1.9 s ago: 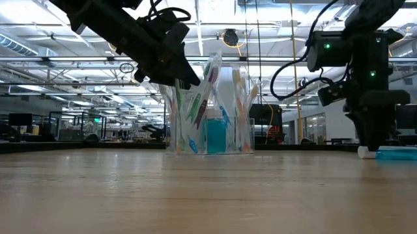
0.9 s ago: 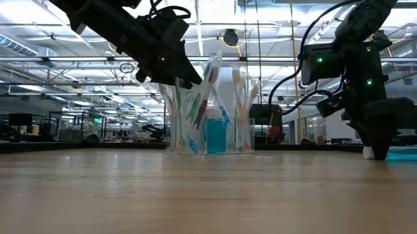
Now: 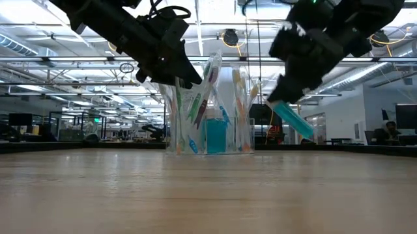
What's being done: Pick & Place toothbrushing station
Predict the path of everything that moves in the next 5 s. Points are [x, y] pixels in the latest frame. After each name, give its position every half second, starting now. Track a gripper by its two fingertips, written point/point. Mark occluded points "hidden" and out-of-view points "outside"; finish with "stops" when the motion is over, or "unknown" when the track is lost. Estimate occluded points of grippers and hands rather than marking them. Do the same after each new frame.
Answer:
small blue mouthwash bottle: [290, 118] [238, 73] [221, 101] [223, 118] [226, 130] stops
wrapped green toothbrush: [179, 107] [179, 105] [179, 100] [185, 102] [191, 104] [190, 104] [188, 106] [194, 102] stops
robot's left gripper: [192, 86]/[200, 82] [193, 84]/[200, 78] [189, 59]/[196, 51] [187, 62]/[194, 54] [186, 64]/[193, 57] [187, 65]/[193, 56] [181, 74]/[188, 65] [184, 66]/[191, 54] [157, 82]/[161, 75] [21, 104]/[8, 86] outside
robot's right gripper: [270, 99]/[268, 102] [230, 51]/[229, 55] [215, 78]/[218, 79] [217, 96]/[219, 97] [218, 100]/[223, 100] [224, 98]/[230, 97] [238, 98]/[240, 96] [246, 107]/[248, 105] [247, 109]/[249, 107] [248, 109]/[249, 108] [251, 112]/[251, 112]

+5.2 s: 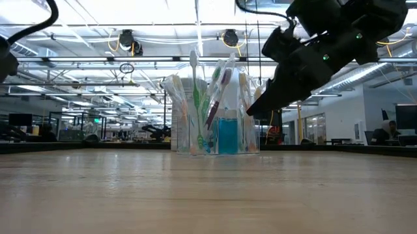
wrapped purple toothbrush: hidden hidden [151, 43] [219, 48] [266, 50] [277, 54] [274, 87] [265, 58] [247, 71] [242, 90] [246, 104]
robot's left gripper: outside outside [194, 11]/[191, 14] [251, 49]/[248, 51] [257, 51]/[255, 54] [265, 41]/[263, 45] [272, 24]/[260, 45] outside outside outside outside
robot's right gripper: [254, 110]/[252, 111] [256, 100]/[255, 108] [249, 74]/[250, 92] [241, 55]/[241, 75] [237, 47]/[237, 66] [235, 52]/[235, 55] [237, 61]/[237, 62] [250, 51]/[250, 51] [236, 41]/[236, 42] [233, 78]/[233, 78] [239, 96]/[241, 96]

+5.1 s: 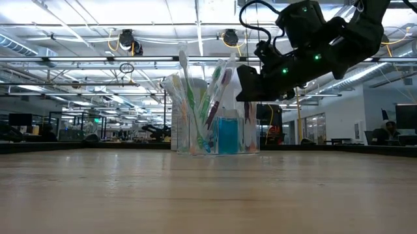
robot's left gripper: outside outside outside outside outside outside outside outside [110, 41]/[103, 39] [113, 64]/[109, 63] [112, 61]/[104, 59]
robot's right gripper: [241, 96]/[243, 96] [238, 97]/[246, 94] [270, 85]/[275, 83] [274, 65]/[274, 66] [285, 13]/[279, 22] outside/[313, 1] outside/[327, 6] outside/[338, 3] [360, 3]/[341, 15] [354, 23]/[338, 34] [347, 34]/[331, 47]

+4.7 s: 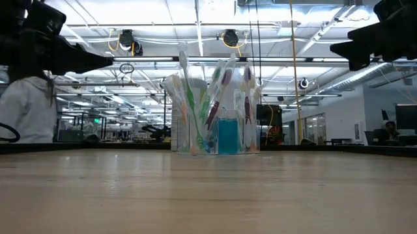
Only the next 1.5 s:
robot's left gripper: [113, 63]/[108, 62] [109, 58]/[99, 55] stops
robot's right gripper: [350, 28]/[334, 39] [346, 38]/[331, 51] [346, 41]/[331, 55] [346, 41]/[331, 55]

